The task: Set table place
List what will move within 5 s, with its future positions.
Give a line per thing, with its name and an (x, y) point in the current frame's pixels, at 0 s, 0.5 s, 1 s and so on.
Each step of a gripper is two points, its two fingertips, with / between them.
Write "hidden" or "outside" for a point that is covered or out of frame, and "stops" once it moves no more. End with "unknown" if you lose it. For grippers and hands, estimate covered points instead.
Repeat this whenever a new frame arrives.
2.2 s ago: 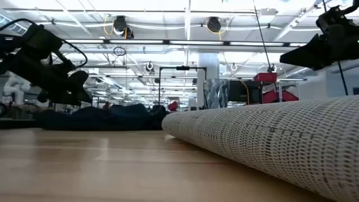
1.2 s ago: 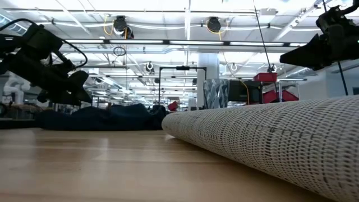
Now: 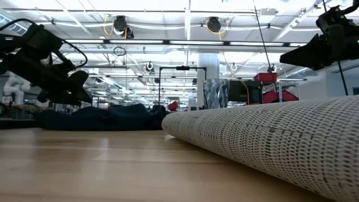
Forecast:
robot's left gripper: (83, 104)/(92, 102) (83, 104)/(92, 102) (83, 104)/(92, 101) (84, 102)/(93, 99) (85, 99)/(93, 97) (84, 100)/(93, 98) (84, 99)/(93, 97) (106, 56)/(111, 52) (125, 27)/(130, 23) (131, 65)/(134, 62) (147, 72)/(147, 65)
robot's right gripper: (279, 60)/(279, 62) (279, 60)/(279, 62) (279, 58)/(279, 60) (279, 59)/(279, 62) (280, 64)/(280, 66) (280, 63)/(279, 66) (280, 63)/(280, 66) (282, 25)/(282, 30) outside outside (250, 11)/(249, 14)

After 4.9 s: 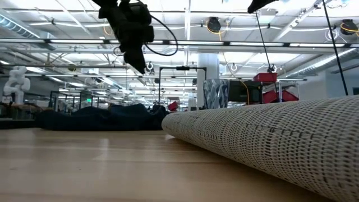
beige woven placemat: (283, 136) (283, 136) (283, 136) (283, 136) (286, 135) (287, 134) (280, 134) (275, 130) (273, 126) stops
robot's left gripper: (145, 72)/(145, 67) (152, 94)/(148, 84) (164, 108)/(156, 93) (183, 123)/(179, 109) (202, 114)/(199, 97) (215, 124)/(213, 115) (208, 101)/(208, 101) (185, 93)/(185, 93) (184, 99)/(184, 99) (182, 104)/(182, 104) (182, 104)/(182, 104)
robot's right gripper: (248, 11)/(248, 13) (260, 20)/(258, 25) (277, 49)/(273, 54) (292, 71)/(285, 76) (311, 98)/(303, 103) (310, 93)/(302, 99) (320, 121)/(312, 123) (343, 142)/(329, 142) (332, 138)/(317, 139) (335, 101)/(319, 107) (337, 77)/(320, 89)

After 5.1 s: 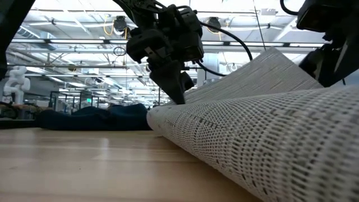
beige woven placemat: (273, 127) (275, 127) (274, 125) (270, 119) (265, 104) (255, 94) (243, 93) (251, 113) (263, 127) (269, 135) (252, 137)
robot's left gripper: (183, 104)/(183, 104) (188, 102)/(188, 102) (189, 102)/(189, 101) (188, 59)/(183, 52) outside outside outside outside (99, 34)/(99, 27) (125, 84)/(122, 72) (143, 120)/(141, 106)
robot's right gripper: (335, 78)/(319, 89) (311, 82)/(301, 88) (307, 101)/(307, 101) (288, 81)/(288, 81) outside outside outside outside outside (305, 70)/(301, 72) (334, 127)/(330, 129)

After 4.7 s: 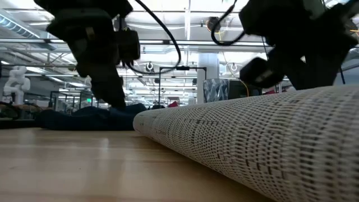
beige woven placemat: (269, 135) (240, 139) (211, 143) (199, 145) (199, 144) (199, 144) (199, 144) (199, 144) (201, 147) (206, 153) (201, 155)
robot's left gripper: (125, 111)/(122, 99) (159, 131)/(159, 122) (183, 126)/(186, 120) (180, 81)/(179, 73) (152, 61)/(138, 51) (169, 92)/(153, 92) (188, 95)/(179, 93) (190, 97)/(183, 96) (188, 123)/(180, 125) (188, 129)/(180, 131) (191, 127)/(185, 129)
robot's right gripper: (319, 103)/(315, 105) (329, 132)/(324, 134) (271, 129)/(269, 130) (273, 118)/(270, 119) (276, 59)/(273, 60) (332, 88)/(319, 92) outside/(324, 125) outside/(338, 137) outside/(327, 135) outside/(342, 139) outside/(354, 164)

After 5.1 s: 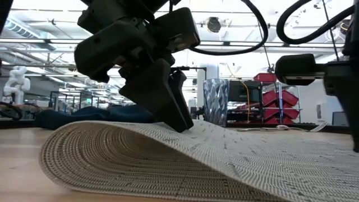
beige woven placemat: (199, 155) (194, 151) (194, 148) (195, 139) (185, 133) (182, 145) (182, 145) (182, 145) (182, 145) (181, 145) (179, 143)
robot's left gripper: (192, 127)/(185, 129) (193, 127)/(187, 128) (191, 126)/(185, 128) (169, 73)/(165, 73) (113, 22)/(109, 18) (95, 23)/(90, 19) (123, 74)/(116, 75) (152, 72)/(148, 70) (147, 88)/(141, 86) (151, 86)/(147, 84) (154, 85)/(150, 82)
robot's right gripper: outside (340, 155)/(340, 155) (313, 124)/(313, 124) (279, 91)/(279, 91) (215, 50)/(215, 50) (240, 83)/(239, 82) (329, 101)/(292, 102) (340, 135)/(301, 132) (325, 151)/(292, 146) (324, 155)/(295, 150) (313, 153)/(312, 153)

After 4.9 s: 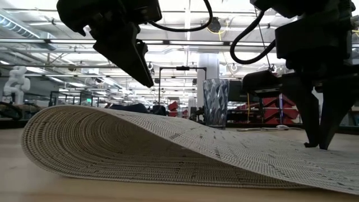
beige woven placemat: (179, 144) (176, 142) (176, 142) (176, 144) (176, 143) (183, 143) (192, 140) (199, 133) (202, 119) (205, 105) (193, 87)
robot's left gripper: (153, 86)/(148, 83) (154, 85)/(150, 83) (144, 98)/(135, 95) (112, 83)/(89, 77) (141, 100)/(119, 116) (141, 125)/(127, 156) (162, 106)/(168, 129) (174, 97)/(180, 112) (185, 102)/(185, 102) (182, 78)/(182, 78) (164, 28)/(164, 28)
robot's right gripper: (315, 154)/(314, 154) (287, 133)/(287, 133) (290, 132)/(289, 132) (279, 129)/(279, 129) (276, 126)/(270, 126) (270, 121)/(255, 120) (284, 115)/(265, 115) (290, 112)/(270, 112) (329, 119)/(306, 118) (294, 116)/(291, 114) (271, 116)/(269, 115)

